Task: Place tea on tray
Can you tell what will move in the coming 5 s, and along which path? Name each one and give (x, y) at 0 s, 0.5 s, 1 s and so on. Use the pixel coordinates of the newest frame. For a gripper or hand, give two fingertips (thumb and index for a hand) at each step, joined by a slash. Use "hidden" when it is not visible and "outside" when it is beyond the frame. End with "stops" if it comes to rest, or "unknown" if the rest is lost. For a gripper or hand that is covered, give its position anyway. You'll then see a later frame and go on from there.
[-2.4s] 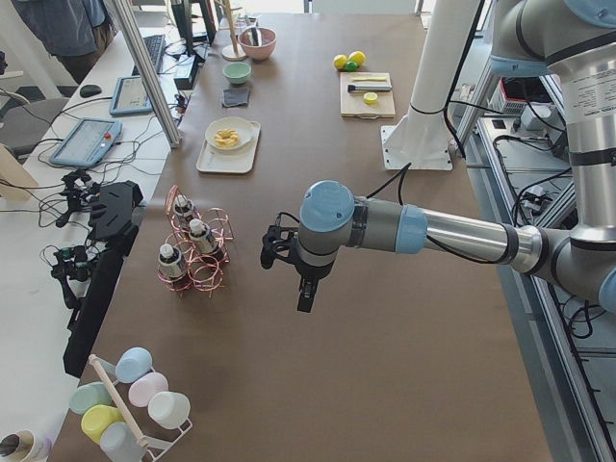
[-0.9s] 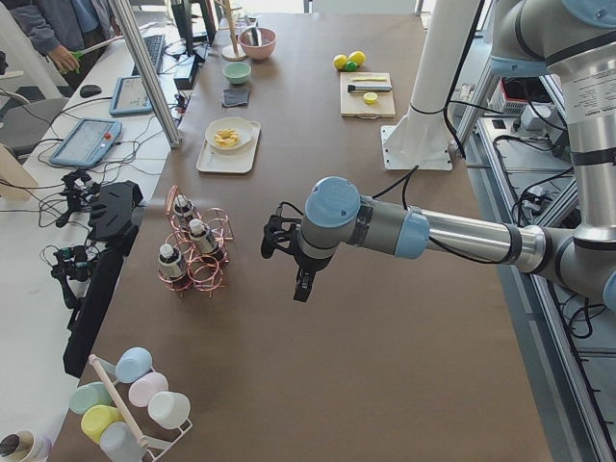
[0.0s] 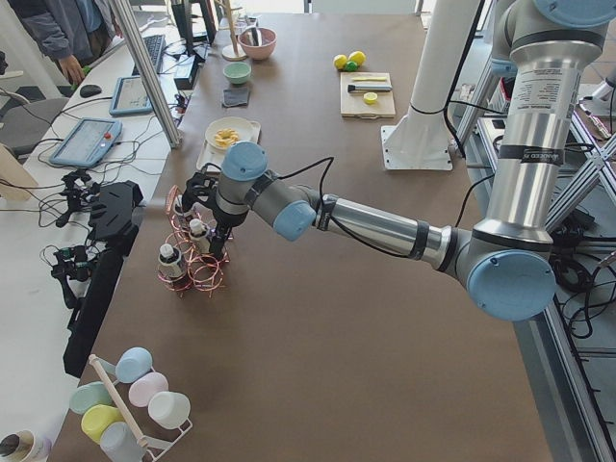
tea bottle with white cap: (206, 242) (206, 242) (206, 242) (206, 242) (206, 242) (206, 242) (206, 242) (206, 240) (212, 214) (218, 189) (230, 165)
hand on the left: (83, 73)/(79, 83) (82, 72)/(78, 83) (81, 71)/(78, 83) (80, 71)/(78, 82) (84, 77)/(85, 84) (90, 85)/(93, 86) (94, 91)/(100, 89) stops
hand on the right: (117, 31)/(122, 37) (117, 30)/(121, 36) (117, 29)/(120, 36) (116, 30)/(120, 36) (112, 33)/(120, 38) (108, 36)/(119, 39) (104, 39)/(118, 40) (103, 39)/(119, 40) (111, 37)/(123, 40) (118, 34)/(128, 39) (127, 36)/(137, 40)
robot's left gripper: (218, 252)/(230, 224) (208, 235)/(221, 210) (198, 228)/(212, 206) (197, 226)/(208, 207) (191, 234)/(202, 216) (187, 235)/(197, 220) (189, 231)/(193, 223) (184, 226)/(189, 217) (175, 197)/(180, 188) (193, 174)/(197, 165) (207, 139)/(211, 132)

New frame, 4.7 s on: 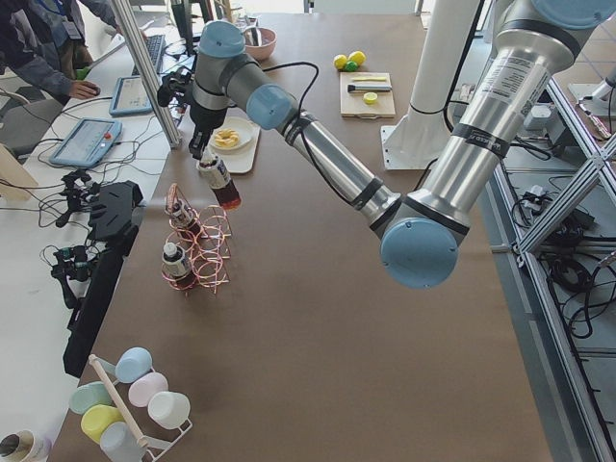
tea bottle with white cap: (219, 180) (235, 158) (251, 136) (274, 130) (299, 128) (309, 128) (315, 130) (320, 132) stops
hand on the right: (120, 34)/(129, 38) (131, 38)/(142, 41) (141, 42)/(154, 43) (142, 42)/(155, 43) (142, 42)/(154, 43) (136, 46)/(148, 47) (129, 50)/(140, 52) (122, 54)/(132, 57) stops
robot's left gripper: (197, 160)/(201, 152) (215, 130)/(218, 123) (248, 108)/(249, 101) (283, 103)/(284, 97) (298, 110)/(298, 105) (304, 111)/(305, 106) (308, 112)/(309, 107) (310, 113)/(310, 107) (310, 113)/(312, 100) (303, 114)/(305, 100) (280, 136)/(287, 121)
robot's right gripper: (308, 8)/(306, 4) (304, 6)/(301, 2) (299, 7)/(297, 2) (292, 11)/(290, 6) (290, 14)/(288, 8) (291, 15)/(289, 9) (291, 15)/(289, 10) (291, 15)/(289, 10) (287, 16)/(286, 11) (279, 26)/(281, 21) (287, 44)/(290, 38)

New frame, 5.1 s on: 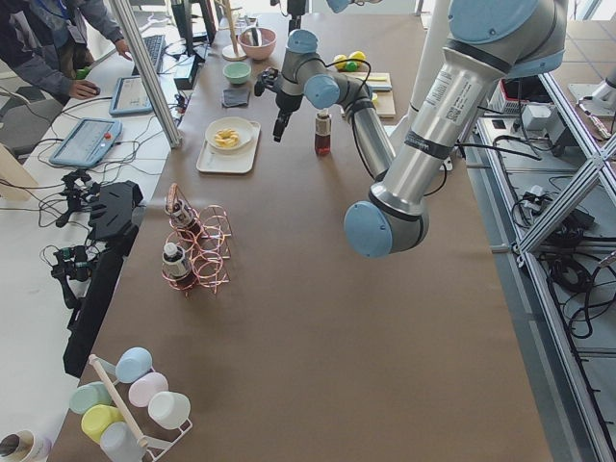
tea bottle with white cap: (323, 131) (323, 131) (323, 131) (323, 131) (323, 131) (322, 131) (321, 132) hidden hidden hidden (221, 142)
hand on the left: (95, 91)/(101, 90) (90, 83)/(94, 84) (84, 74)/(87, 79) (81, 67)/(82, 75) (82, 64)/(84, 73) (80, 45)/(83, 54) (79, 21)/(80, 30) (76, 12)/(77, 21) (72, 15)/(73, 25) (66, 20)/(68, 31) (61, 26)/(63, 38)
hand on the right: (121, 55)/(131, 59) (130, 50)/(141, 53) (138, 45)/(150, 47) (137, 40)/(150, 43) (119, 37)/(129, 41) (114, 30)/(122, 34) (112, 20)/(119, 26) (110, 18)/(118, 24) (108, 20)/(115, 26) (104, 22)/(111, 27) (101, 23)/(107, 29)
robot's left gripper: (277, 140)/(284, 125) (258, 166)/(268, 149) (248, 186)/(261, 169) (248, 188)/(260, 171) (249, 187)/(261, 170) (249, 189)/(261, 171) (249, 191)/(261, 173) (247, 193)/(259, 176) (237, 214)/(251, 194) (235, 221)/(250, 200) (235, 219)/(250, 199)
robot's right gripper: (289, 48)/(292, 42) (304, 79)/(308, 73) (322, 98)/(325, 89) (325, 110)/(327, 99) (323, 113)/(326, 105) (322, 115)/(324, 107) (319, 114)/(320, 109) (286, 110)/(287, 105) (238, 111)/(241, 106) (217, 118)/(220, 114) (217, 121)/(221, 117)

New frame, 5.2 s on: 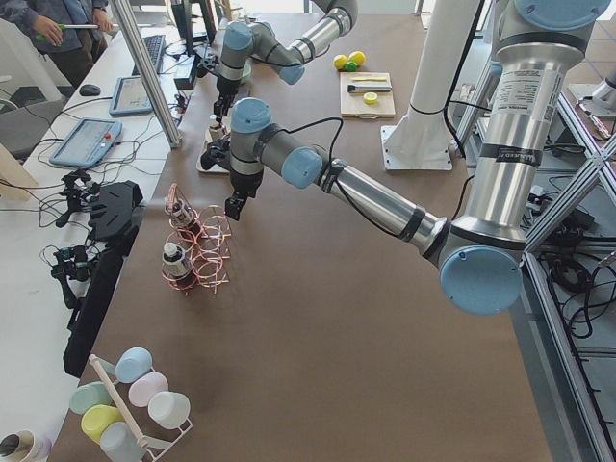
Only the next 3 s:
hand on the left: (59, 28)/(61, 40) (63, 25)/(66, 37) (67, 22)/(71, 33) (69, 14)/(74, 26) (66, 8)/(72, 19) (59, 5)/(65, 15) (55, 3)/(62, 12)
robot's left gripper: (235, 219)/(251, 198) (237, 226)/(252, 204) (245, 248)/(258, 223) (257, 266)/(268, 240) (257, 271)/(269, 243) (254, 277)/(267, 248) (258, 307)/(272, 277)
robot's right gripper: (217, 122)/(222, 115) (221, 113)/(229, 100) (243, 84)/(247, 72) (268, 50)/(267, 39) (291, 15)/(287, 5) outside outside

